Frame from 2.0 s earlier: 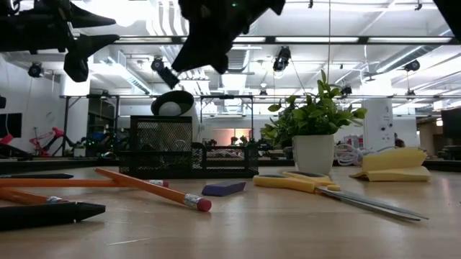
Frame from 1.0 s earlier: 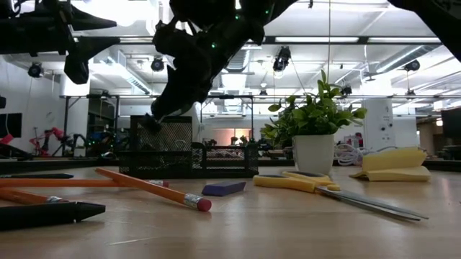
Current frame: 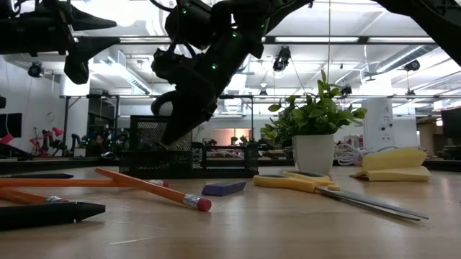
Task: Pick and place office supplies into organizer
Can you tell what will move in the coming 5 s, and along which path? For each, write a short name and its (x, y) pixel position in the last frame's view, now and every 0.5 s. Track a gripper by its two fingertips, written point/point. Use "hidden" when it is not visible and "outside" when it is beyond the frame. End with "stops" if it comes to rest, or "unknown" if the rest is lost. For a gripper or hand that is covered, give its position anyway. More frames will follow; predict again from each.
robot's right gripper: (162, 143)/(162, 143) (162, 142)/(163, 142) (160, 135)/(163, 136) (168, 99)/(171, 102) (243, 63)/(245, 67) (316, 48)/(318, 54) (427, 56)/(425, 69) outside outside outside outside

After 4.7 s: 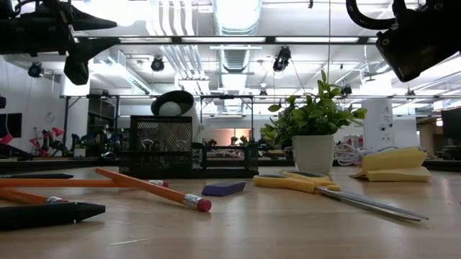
black binder clip: hidden hidden hidden (435, 94) (364, 91) (246, 87) (193, 61) (176, 62) (163, 45) (150, 100) (149, 130)
robot's left gripper: (119, 41)/(117, 29) (119, 42)/(117, 29) (119, 42)/(117, 30) (119, 43)/(117, 30) (119, 42)/(117, 30) (119, 43)/(117, 31) (119, 43)/(117, 31) (119, 47)/(119, 35) stops
robot's right gripper: outside outside outside outside (387, 133)/(387, 133) (242, 81)/(242, 81) (174, 45)/(174, 45) (176, 55)/(176, 55) (163, 45)/(163, 45) (151, 95)/(151, 95) (148, 120)/(148, 120)

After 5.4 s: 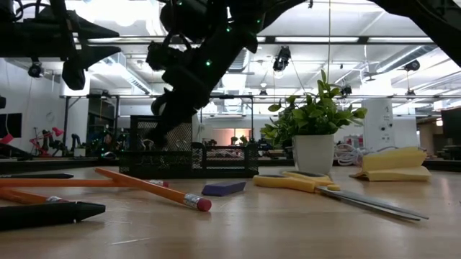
black binder clip: (156, 140) (155, 147) (153, 153) stops
robot's right gripper: (155, 134)/(155, 134) (159, 142)/(159, 142) (161, 144)/(163, 144) (158, 123)/(160, 123) (174, 91)/(176, 93) (206, 45)/(206, 47) outside (342, 34)/(340, 38) (406, 104)/(386, 110) (431, 158)/(398, 151) (419, 187)/(390, 172)

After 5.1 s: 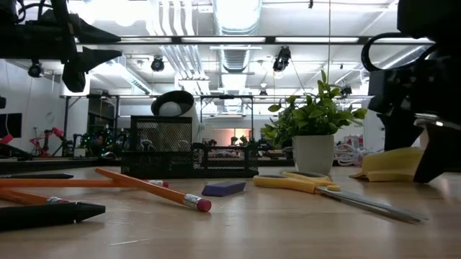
yellow sticky note pad: (393, 165) (397, 166) (400, 167) (398, 163) (361, 125) (307, 81) (249, 86) (222, 120) (219, 135) (220, 138) (221, 144)
robot's right gripper: (416, 189)/(388, 173) (404, 187)/(384, 175) (413, 190)/(406, 187) (409, 181)/(409, 181) (365, 128)/(364, 128) (308, 69)/(308, 69) (248, 85)/(248, 85) (219, 124)/(219, 124) (220, 139)/(220, 138) stops

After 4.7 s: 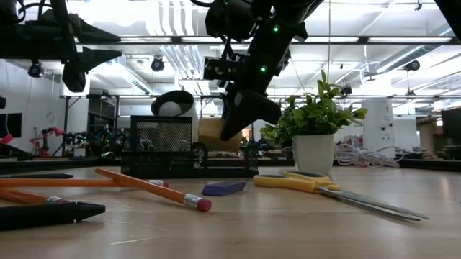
yellow sticky note pad: (220, 138) (222, 147) (225, 157) (225, 160) stops
robot's right gripper: (220, 140)/(219, 137) (220, 139)/(218, 135) (222, 138)/(219, 133) (218, 119)/(219, 117) (228, 80)/(239, 86) (242, 55)/(256, 66) (272, 69)/(290, 76) (264, 107)/(288, 113) (269, 144)/(293, 150) (266, 152)/(288, 157) (270, 167)/(292, 170)

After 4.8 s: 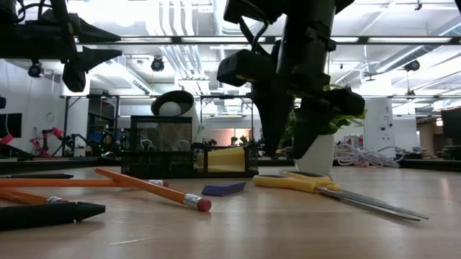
yellow-handled scissors: (328, 191) (328, 191) (334, 191) (346, 190) (349, 187) (344, 183) (328, 180) (292, 156) (226, 98) (183, 70) (179, 59)
robot's right gripper: (269, 157)/(291, 162) (274, 183)/(296, 185) (279, 191)/(299, 192) (290, 193)/(297, 194) (291, 184)/(297, 184) (286, 176)/(292, 177) (267, 164)/(269, 165) (262, 154)/(263, 154) (215, 90)/(215, 90) (181, 58)/(181, 58) (186, 39)/(186, 39)

